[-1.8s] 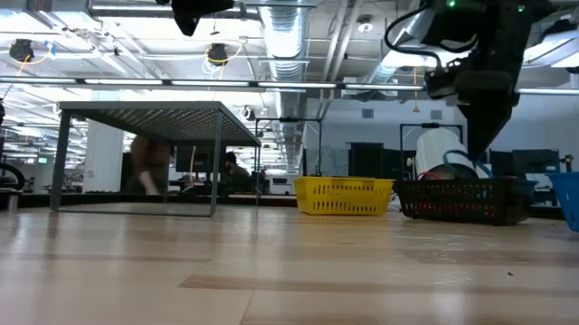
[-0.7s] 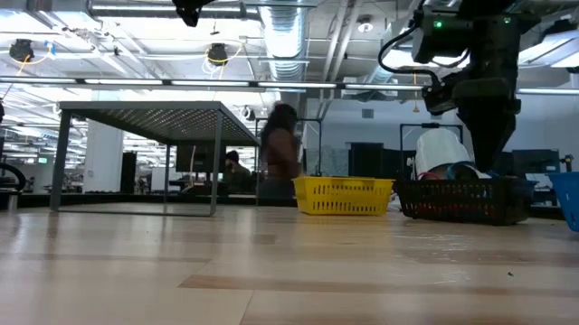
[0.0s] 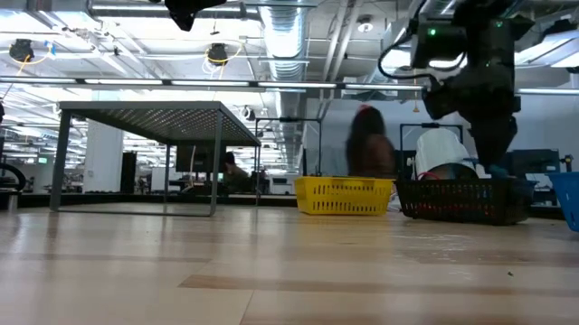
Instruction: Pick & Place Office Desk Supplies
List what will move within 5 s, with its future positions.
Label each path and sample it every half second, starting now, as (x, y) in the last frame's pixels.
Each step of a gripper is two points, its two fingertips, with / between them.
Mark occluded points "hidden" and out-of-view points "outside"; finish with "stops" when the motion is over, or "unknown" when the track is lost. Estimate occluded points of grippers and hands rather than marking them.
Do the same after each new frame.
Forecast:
blue cable: (484, 172) (476, 183) (476, 192) (476, 192) (476, 192) (476, 192) (476, 192) (476, 192) hidden hidden hidden
black plastic basket: (465, 200) (465, 200) (465, 200) (465, 200) (465, 200) (465, 200) (465, 200) (465, 200) (466, 200) (450, 200) (429, 200)
robot's left gripper: outside outside outside outside outside outside outside outside outside outside (218, 3)/outside
robot's right gripper: (482, 166)/(488, 174) (479, 164)/(484, 171) (447, 153)/(453, 164) (444, 136)/(447, 141) (473, 166)/(472, 167) (464, 180)/(463, 176) (449, 182)/(451, 178) (448, 184)/(451, 179) (451, 204)/(454, 199) (454, 204)/(454, 204) (428, 193)/(428, 193)

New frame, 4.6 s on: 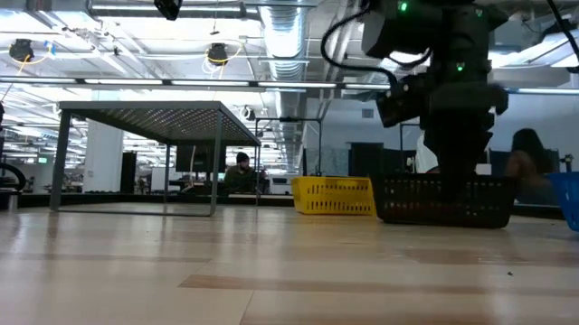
black plastic basket: (444, 200) (424, 200) (392, 197) (384, 198) (385, 200) (385, 200) (385, 200) (385, 200) (379, 198) (367, 195) (334, 155)
robot's left gripper: outside (224, 15)/outside (229, 9)/outside (229, 10)/outside outside (224, 16)/(196, 6) (266, 81)/(235, 87) (302, 137)/(271, 149) (305, 167)/(273, 180) (302, 207)/(274, 217) (288, 206)/(288, 206)
robot's right gripper: (451, 204)/(450, 204) (428, 198)/(428, 198) (396, 205)/(396, 205) (401, 190)/(394, 200) (362, 136)/(357, 166) (375, 21)/(364, 60) (440, 30)/(432, 48) (461, 26)/(452, 40) (467, 66)/(460, 76) (465, 62)/(458, 73) (464, 61)/(457, 72)

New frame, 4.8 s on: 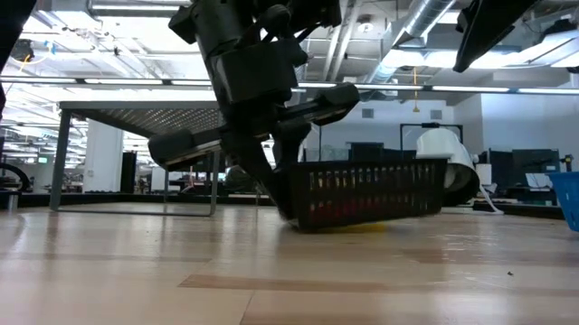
black plastic basket: (361, 193) (303, 112) (240, 49) (179, 52) (185, 51) (184, 63) (171, 84) (192, 86) (200, 100) (201, 111) (202, 113)
robot's left gripper: (292, 211)/(290, 211) (275, 162)/(275, 162) (199, 49)/(199, 49) (123, 61)/(123, 61) (137, 62)/(137, 62) (182, 62)/(182, 62) (183, 89)/(183, 89) (226, 76)/(226, 76) (231, 104)/(231, 104) (231, 113)/(231, 113) (232, 114)/(232, 114)
robot's right gripper: (463, 60)/(456, 72) (465, 62)/(458, 73) (459, 61)/(452, 71) (433, 62)/(431, 73) (389, 30)/(392, 48) outside/(375, 23) (367, 11)/(371, 33) (361, 39)/(364, 53) (376, 51)/(378, 64) (385, 60)/(385, 70) (382, 57)/(382, 68)

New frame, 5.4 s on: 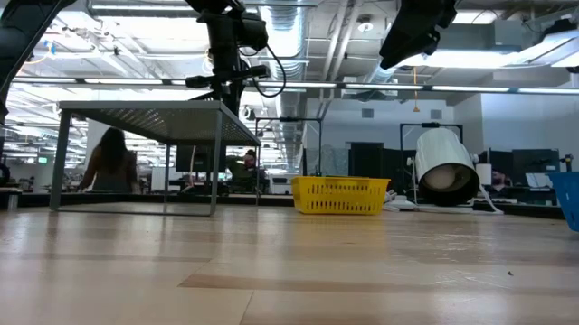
robot's left gripper: (234, 114)/(235, 114) (241, 121)/(248, 119) (241, 121)/(249, 119) (240, 121)/(253, 117) (241, 105)/(255, 99) (241, 48)/(248, 39) (277, 28)/(275, 19) outside outside outside outside
robot's right gripper: (382, 57)/(382, 68) (385, 51)/(385, 63) (387, 53)/(386, 64) (387, 53)/(386, 65) (388, 53)/(387, 65) (399, 63)/(395, 72) (413, 70)/(409, 79) (374, 74)/(370, 79) (355, 163)/(352, 162) (381, 168)/(377, 166) (376, 164)/(372, 163)

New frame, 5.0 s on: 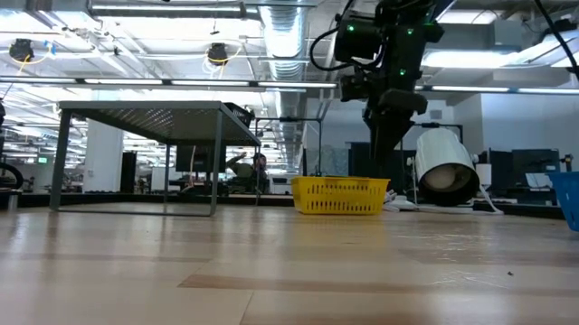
yellow plastic basket: (340, 195) (340, 195) (349, 191) (353, 179) (350, 160) (345, 147) (342, 167) (326, 194) (315, 194) stops
robot's left gripper: outside outside outside outside outside outside outside outside outside outside (233, 54)/(216, 47)
robot's right gripper: (376, 164)/(372, 163) (371, 178)/(368, 176) (388, 214)/(385, 212) (384, 188)/(384, 188) (395, 185)/(395, 185) (395, 174)/(395, 174) (401, 202)/(401, 202) (394, 196)/(385, 198) (386, 110)/(362, 135) outside/(351, 3) outside

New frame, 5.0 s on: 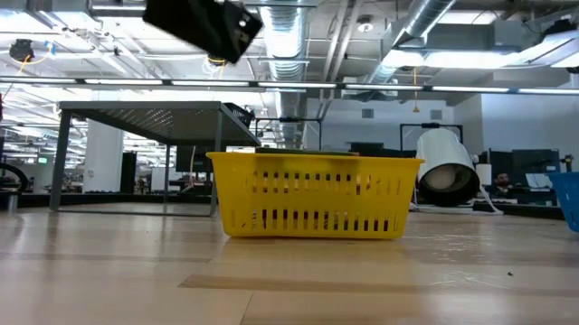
yellow plastic basket: (315, 194) (315, 194) (314, 194) (312, 194) (310, 193) (304, 185) (286, 136) (261, 47) (255, 25) (208, 30) (187, 48)
robot's left gripper: (233, 54)/(216, 47) (225, 128)/(192, 131) (239, 136)/(201, 145) (245, 183)/(209, 195) (238, 184)/(228, 187) (226, 187)/(225, 188) (234, 106)/(233, 106) (233, 25)/(232, 25) outside outside (218, 27)/(218, 27)

